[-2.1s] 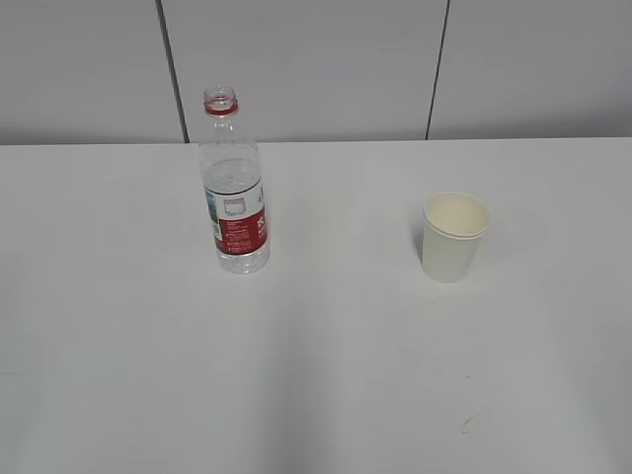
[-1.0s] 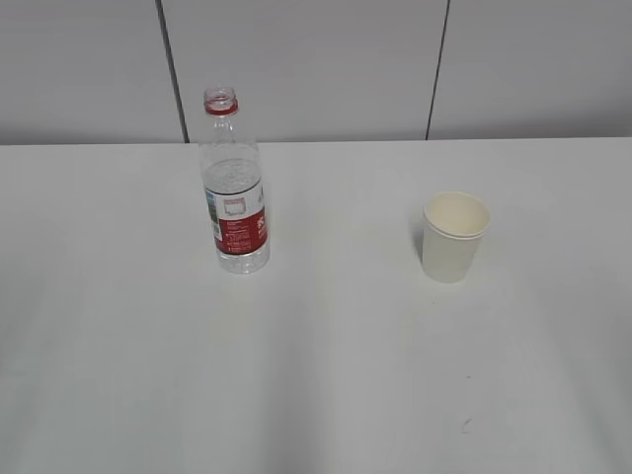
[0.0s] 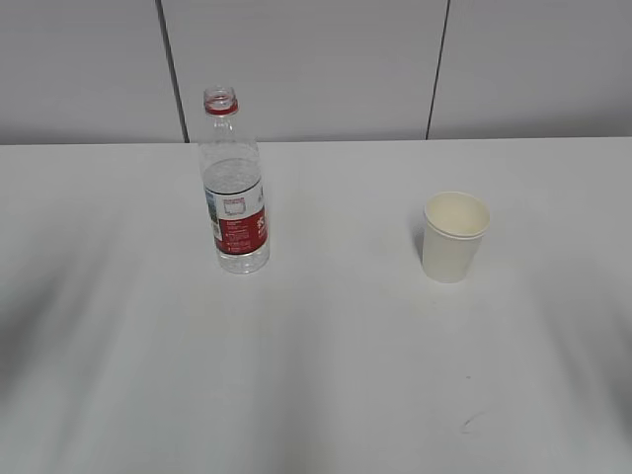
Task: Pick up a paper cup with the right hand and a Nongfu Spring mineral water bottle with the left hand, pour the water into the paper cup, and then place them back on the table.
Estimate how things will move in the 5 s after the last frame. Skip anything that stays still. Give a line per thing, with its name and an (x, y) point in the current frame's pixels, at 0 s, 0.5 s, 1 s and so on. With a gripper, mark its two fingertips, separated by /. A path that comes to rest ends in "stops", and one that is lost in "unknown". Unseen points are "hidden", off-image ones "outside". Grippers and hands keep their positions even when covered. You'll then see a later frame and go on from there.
robot's left gripper: outside (6, 175)/(32, 180) (13, 175)/(39, 180) (14, 177)/(39, 182) (14, 177)/(39, 182) (17, 182)/(42, 187) (17, 181)/(42, 186) (18, 189)/(43, 194) (40, 195)/(82, 209) (66, 223)/(115, 239) (148, 212)/(188, 230)
robot's right gripper: outside (566, 260)/(627, 245) (492, 317)/(540, 302) (492, 284)/(542, 271) (474, 257)/(523, 247) (446, 254)/(490, 247) (428, 244)/(469, 235) (424, 244)/(464, 234) stops

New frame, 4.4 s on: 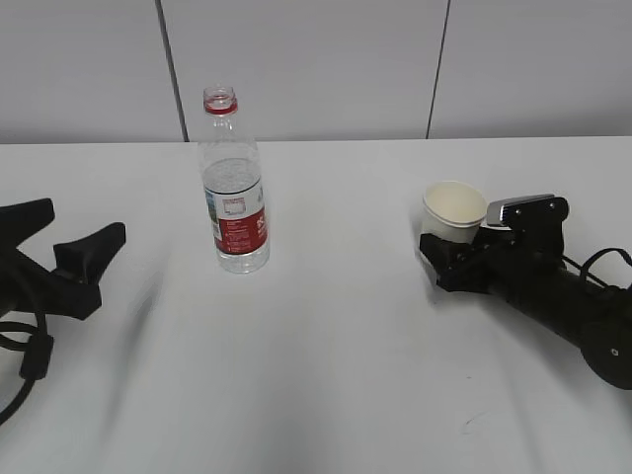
clear water bottle with red label: (234, 190) (234, 190) (234, 190) (232, 188) (229, 184) (228, 183) (232, 181) (234, 173) (228, 174) (220, 182) (217, 185)
white paper cup: (451, 225) (451, 225) (451, 225) (451, 225) (451, 225) (437, 233) (397, 251) (358, 256) (339, 256) stops
robot's left gripper: (59, 214)/(109, 230) (134, 216)/(176, 233) (199, 211)/(237, 227) (214, 196)/(251, 208) (223, 195)/(258, 205) (229, 196)/(255, 203) (238, 197)/(263, 208) (229, 178)/(255, 196) (222, 168)/(244, 195) (211, 167)/(228, 198) (209, 169)/(221, 203)
robot's right gripper: (426, 242)/(461, 234) (426, 242)/(461, 234) (426, 242)/(461, 234) (425, 243)/(460, 234) (425, 242)/(460, 234) (419, 247)/(453, 237) (382, 275)/(408, 255) (338, 283)/(359, 258) (325, 279)/(345, 255) stops

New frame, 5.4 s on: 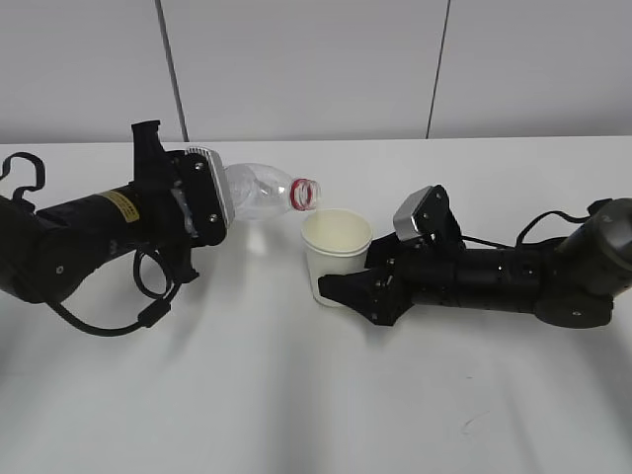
clear water bottle with red label: (221, 189) (220, 190) (224, 186) (231, 181) (233, 179) (232, 177) (232, 174) (232, 171) stops
robot's left gripper: (212, 169)/(221, 203) (211, 168)/(219, 202) (211, 166)/(218, 200) (221, 153)/(228, 187) (222, 152)/(226, 186) (219, 147)/(223, 181) (218, 143)/(221, 177) (218, 140)/(221, 174) (217, 135)/(220, 169) stops

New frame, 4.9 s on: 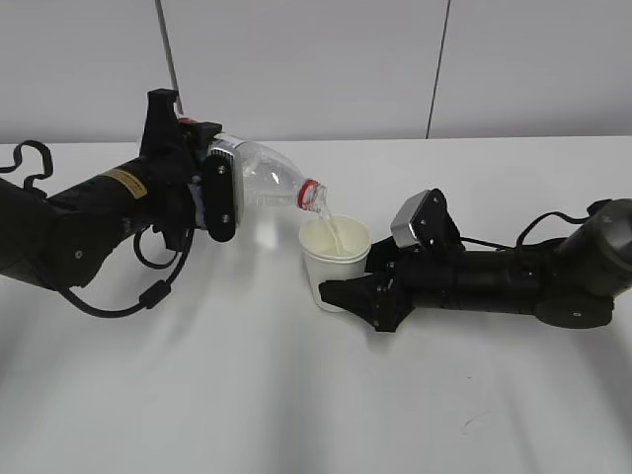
clear water bottle with red label: (232, 167) (230, 165) (228, 162) (228, 160) (230, 158) (232, 156) (215, 152) (184, 147) (175, 146) (174, 150) (171, 150)
white paper cup: (335, 263) (335, 263) (335, 263) (336, 261) (338, 255) (340, 250) (344, 242) (351, 231) (367, 217) (389, 203) (405, 196)
robot's left gripper: (217, 134)/(220, 169) (215, 132)/(218, 167) (214, 131)/(217, 165) (217, 132)/(222, 167) (216, 135)/(223, 169) (208, 139)/(223, 172) (192, 145)/(219, 170) (165, 158)/(200, 167) (164, 165)/(199, 163) (169, 169)/(204, 169) (160, 168)/(195, 169)
robot's right gripper: (325, 288)/(342, 261) (325, 288)/(342, 262) (325, 288)/(342, 262) (325, 288)/(342, 262) (325, 287)/(342, 261) (326, 280)/(344, 255) (331, 262)/(352, 242) (333, 254)/(356, 236) (340, 240)/(364, 226) (362, 220)/(390, 210) (390, 208)/(422, 200)

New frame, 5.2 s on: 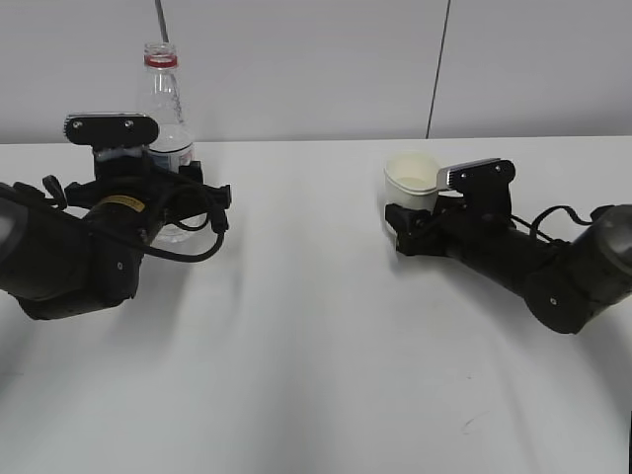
clear water bottle with red label: (169, 149) (173, 156) (180, 166) (180, 165) (179, 163) (175, 162) (169, 163) (165, 166) (162, 168) stops
robot's left gripper: (161, 168)/(195, 168) (163, 171)/(197, 171) (171, 184)/(204, 186) (170, 183)/(204, 185) (169, 179)/(203, 182) (168, 177)/(201, 179) (158, 181)/(192, 182) (155, 180)/(199, 182) (146, 163)/(194, 167) (131, 152)/(180, 157) (124, 126)/(176, 132)
robot's right gripper: (391, 211)/(423, 202) (391, 216)/(424, 208) (390, 214)/(428, 204) (389, 214)/(430, 204) (397, 231)/(438, 221) (415, 231)/(456, 223) (416, 226)/(457, 218) (416, 223)/(457, 215) (417, 225)/(458, 217) (433, 219)/(477, 210) (448, 200)/(495, 190)

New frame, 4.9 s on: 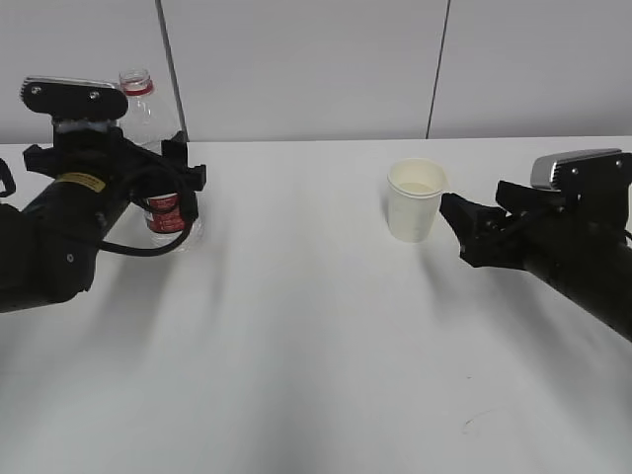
robot's left gripper: (126, 133)/(177, 139) (112, 88)/(167, 94) (71, 44)/(132, 48) (34, 28)/(88, 25) outside/(32, 156) outside outside outside outside stops
robot's right gripper: (447, 203)/(493, 193) (466, 167)/(517, 156) (490, 122)/(546, 110) (525, 94)/(586, 86) (551, 110)/(618, 108) (576, 177)/outside (580, 175)/outside outside outside stops

